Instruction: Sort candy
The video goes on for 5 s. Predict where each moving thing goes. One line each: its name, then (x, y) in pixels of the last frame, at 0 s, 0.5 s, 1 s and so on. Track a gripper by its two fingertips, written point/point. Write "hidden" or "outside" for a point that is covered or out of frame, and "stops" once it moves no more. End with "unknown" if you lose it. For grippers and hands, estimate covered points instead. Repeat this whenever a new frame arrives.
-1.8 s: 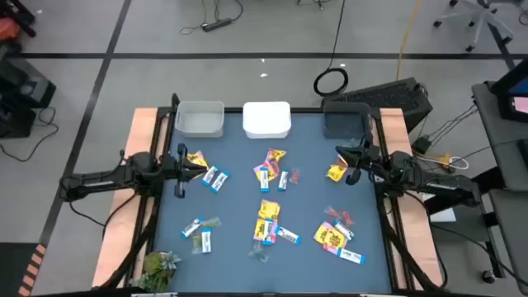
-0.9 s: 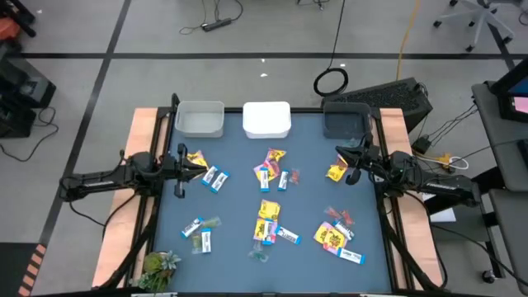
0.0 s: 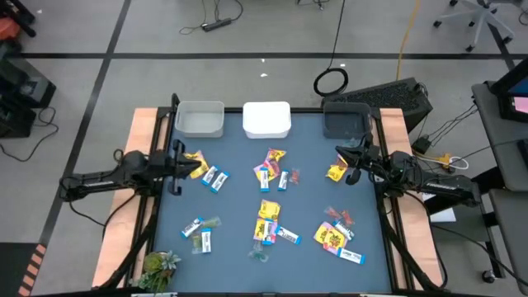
blue and white gum pack: (210, 175) (210, 175) (210, 175) (210, 175) (210, 175) (210, 175) (211, 175) (222, 167) (243, 148) (255, 132) (265, 122)
robot's left gripper: (201, 162)/(201, 164) (196, 159)/(196, 161) (214, 167)/(214, 167) (212, 171)/(213, 173) (206, 166)/(210, 172) (207, 167)/(212, 173) (210, 173)/(211, 175) (222, 170)/(222, 170) (252, 130)/(252, 130) (263, 114)/(263, 114) (264, 118)/(265, 120)

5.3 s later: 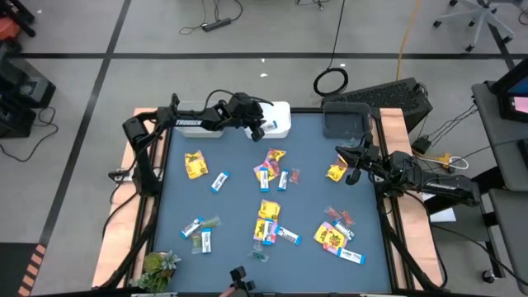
robot's left gripper: (263, 117)/(265, 121) (270, 125)/(270, 126) (263, 139)/(263, 139) (249, 157)/(249, 157) (241, 159)/(241, 159) (233, 158)/(233, 159) stops
robot's right gripper: (336, 148)/(336, 148) (336, 148)/(336, 148) (337, 146)/(337, 146) (335, 148)/(335, 148) (326, 159)/(326, 159) (318, 161)/(319, 157) (304, 157)/(306, 152) (291, 156)/(291, 155) (283, 155)/(286, 149) (281, 158)/(284, 151) (281, 153)/(282, 153)

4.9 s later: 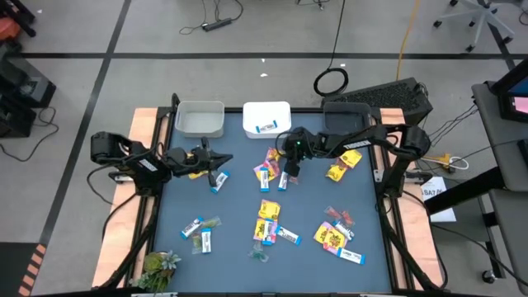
yellow triangular candy packet: (274, 154) (280, 146) (318, 124) hidden hidden hidden hidden hidden (344, 123) stops
robot's left gripper: (233, 157)/(233, 157) (233, 157)/(233, 157) (233, 157)/(233, 157) (233, 157)/(233, 157) (233, 157)/(233, 157) (236, 157)/(236, 157) (241, 161)/(241, 162) (238, 170)/(238, 170) (230, 189)/(230, 189) (212, 208)/(212, 208) (203, 219)/(203, 223)
robot's right gripper: (282, 154)/(282, 154) (287, 143)/(287, 143) (327, 123)/(327, 123) (348, 115)/(348, 115) (346, 121)/(346, 121) (347, 121)/(351, 119) (349, 116)/(349, 115) (322, 123)/(322, 123) (314, 132)/(314, 132) stops

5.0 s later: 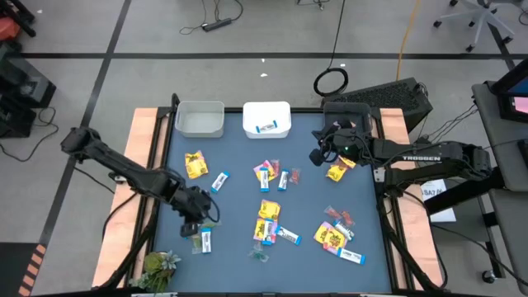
robot's left gripper: (203, 219)/(203, 223) (207, 222)/(207, 228) (207, 219)/(207, 225) (208, 215)/(207, 222) (211, 213)/(211, 218) (211, 215)/(211, 222) (211, 217)/(211, 220) (210, 212)/(210, 212) (206, 209)/(206, 219) stops

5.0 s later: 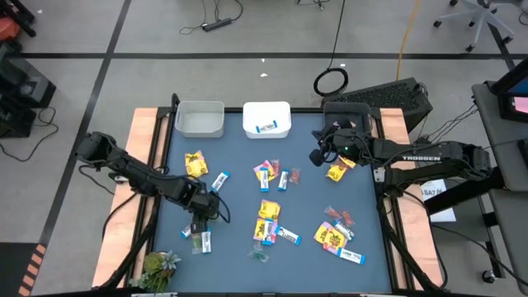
green candy in clear wrapper: (214, 217) (214, 212) (219, 194) hidden hidden hidden hidden hidden hidden hidden hidden
robot's left gripper: (208, 209)/(208, 217) (208, 212)/(208, 212) (218, 172)/(218, 172) (208, 125)/(208, 125) (199, 120)/(199, 120) (199, 121)/(201, 123) (205, 118)/(205, 118) (228, 127)/(228, 127) (235, 144)/(235, 145) (234, 148)/(234, 148) (234, 149)/(234, 150)
robot's right gripper: (312, 133)/(312, 133) (312, 133)/(312, 133) (312, 133)/(312, 133) (312, 133)/(312, 133) (311, 134)/(311, 134) (311, 134)/(311, 134) (308, 139)/(308, 139) (289, 164)/(289, 163) (287, 174)/(290, 167) (282, 178)/(285, 172) (280, 173)/(281, 172)

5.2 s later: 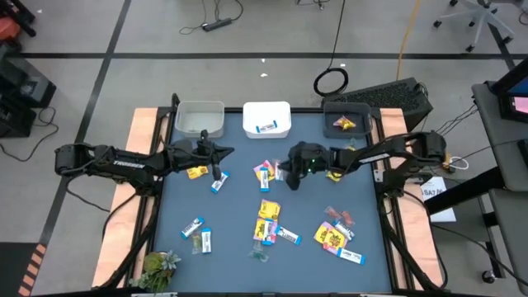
blue and white gum pack: (280, 172) hidden hidden hidden hidden hidden (284, 122) stops
yellow candy packet: (323, 233) (323, 233) (323, 233) (323, 233) (323, 233) (323, 233) (323, 233) (323, 233) (321, 227) (316, 208) (311, 194)
robot's right gripper: (278, 164)/(278, 164) (275, 121)/(275, 121) (274, 115)/(274, 115) (273, 116)/(276, 112) (284, 122)/(284, 122) (299, 155)/(299, 155) (311, 208)/(311, 206) (320, 231)/(324, 222) (324, 233)/(326, 226) (315, 218)/(315, 218) (315, 179)/(315, 179)

